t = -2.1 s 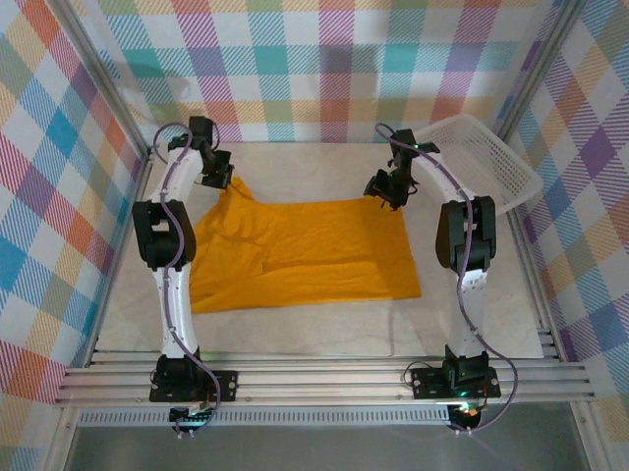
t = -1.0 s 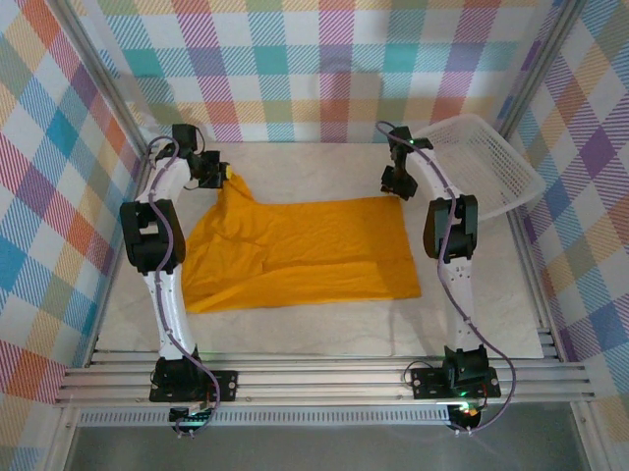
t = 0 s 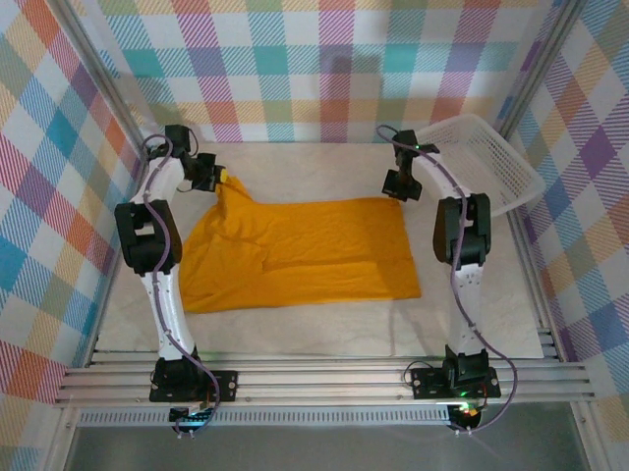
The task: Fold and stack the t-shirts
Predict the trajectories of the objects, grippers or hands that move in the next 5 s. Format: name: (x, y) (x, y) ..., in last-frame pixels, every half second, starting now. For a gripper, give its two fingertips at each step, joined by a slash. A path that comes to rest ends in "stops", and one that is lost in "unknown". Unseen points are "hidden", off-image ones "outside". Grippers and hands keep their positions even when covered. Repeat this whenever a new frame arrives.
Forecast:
orange t-shirt: (292, 252) (288, 248) (289, 254) (292, 263) stops
robot's left gripper: (224, 176)/(224, 176) (202, 172)/(202, 171) (209, 188)/(209, 187) (205, 271)/(205, 270) (195, 283)/(196, 282) (193, 295)/(193, 295) (182, 283)/(190, 272) (238, 262)/(254, 255) (236, 266)/(246, 265) (245, 268)/(245, 268) (256, 281)/(257, 281)
robot's right gripper: (397, 197)/(397, 197) (400, 195)/(400, 195) (394, 198)/(394, 198) (406, 223)/(406, 223) (410, 231)/(410, 231) (406, 242)/(417, 245) (397, 239)/(399, 240) (360, 244)/(363, 245) stops

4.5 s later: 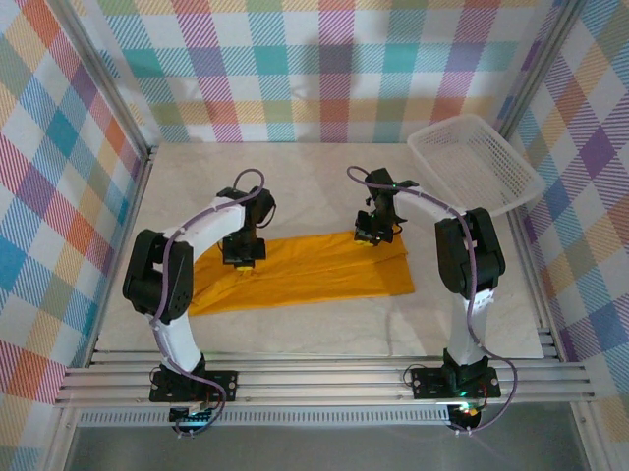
orange t-shirt: (292, 270) (294, 265) (295, 261) (297, 256) (299, 240) stops
robot's left gripper: (244, 268)/(245, 268) (256, 281)/(257, 281) (232, 266)/(248, 263) (226, 247)/(240, 241) (218, 247)/(236, 236) (221, 272)/(234, 261) (222, 262)/(228, 256) (222, 256)/(223, 256) (214, 245)/(214, 244) (204, 245)/(214, 239) (222, 246)/(226, 242)
robot's right gripper: (358, 242)/(361, 243) (359, 242)/(361, 243) (354, 236)/(360, 238) (362, 221)/(368, 223) (351, 207)/(365, 211) (343, 221)/(356, 226) (343, 224)/(356, 229) (344, 225)/(356, 229) (345, 225)/(357, 229) (346, 226)/(359, 230) (360, 221)/(373, 224)

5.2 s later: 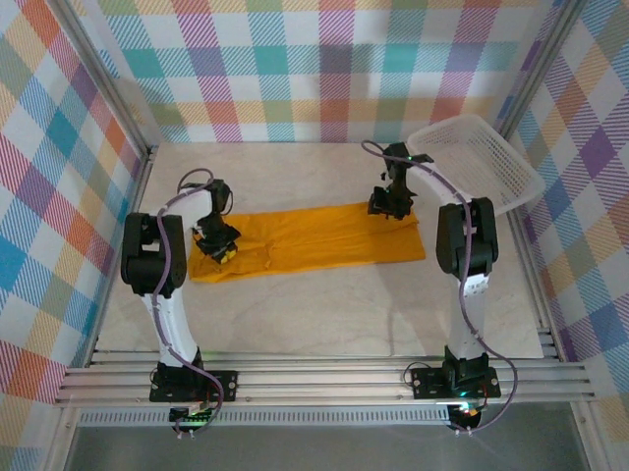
orange t-shirt: (300, 240) (305, 235) (312, 240) (313, 244) (313, 245) (313, 245) (312, 242) (310, 226) (309, 212) stops
robot's left gripper: (224, 262)/(228, 259) (224, 234)/(230, 229) (280, 182)/(286, 175) (282, 168)/(293, 154) (269, 287)/(284, 278) (282, 339)/(295, 333) (289, 338)/(289, 338) (286, 283)/(287, 283) (279, 226)/(280, 226) (271, 222)/(284, 209) (277, 271)/(286, 258)
robot's right gripper: (374, 215)/(387, 218) (389, 243)/(402, 244) (337, 302)/(351, 304) (330, 279)/(344, 288) (347, 304)/(362, 307) (352, 334)/(368, 337) (351, 329)/(351, 329) (343, 279)/(343, 280) (337, 215)/(337, 216) (334, 201)/(347, 210) (343, 250)/(357, 259)

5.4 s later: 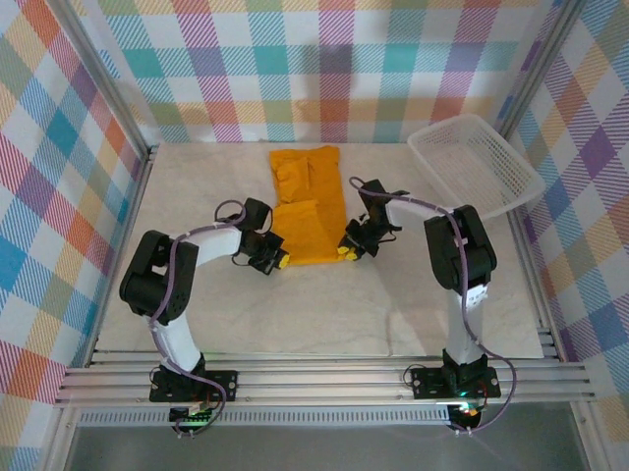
orange t-shirt: (309, 206) (313, 214) (313, 216) (316, 212) (316, 211) (311, 208) (281, 194) (219, 178) (194, 172) stops
robot's left gripper: (286, 262)/(286, 262) (284, 278)/(284, 277) (280, 229)/(280, 229) (280, 192)/(289, 177) (307, 245)/(320, 224) (334, 242)/(339, 221) (289, 211)/(289, 210) (211, 186)/(212, 185) (205, 196)/(213, 186) (198, 180)/(219, 154) (184, 236)/(217, 217)
robot's right gripper: (341, 253)/(344, 256) (344, 274)/(344, 275) (339, 234)/(340, 234) (336, 163)/(346, 175) (359, 205)/(371, 217) (376, 223)/(386, 234) (380, 228)/(391, 239) (374, 224)/(383, 234) (368, 213)/(377, 224) (369, 175)/(387, 193) (405, 206)/(435, 223)

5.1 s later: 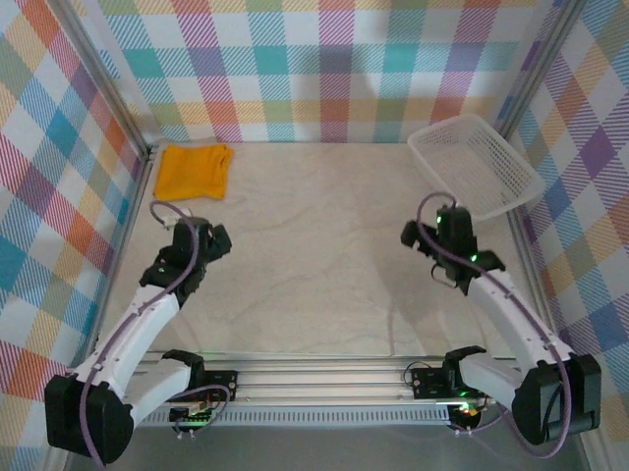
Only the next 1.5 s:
robot's left gripper: (181, 248)/(216, 233) (188, 243)/(221, 237) (191, 241)/(224, 234) (191, 236)/(224, 229)
robot's right gripper: (411, 230)/(444, 243) (416, 235)/(450, 237) (418, 231)/(451, 233) (418, 223)/(451, 224)

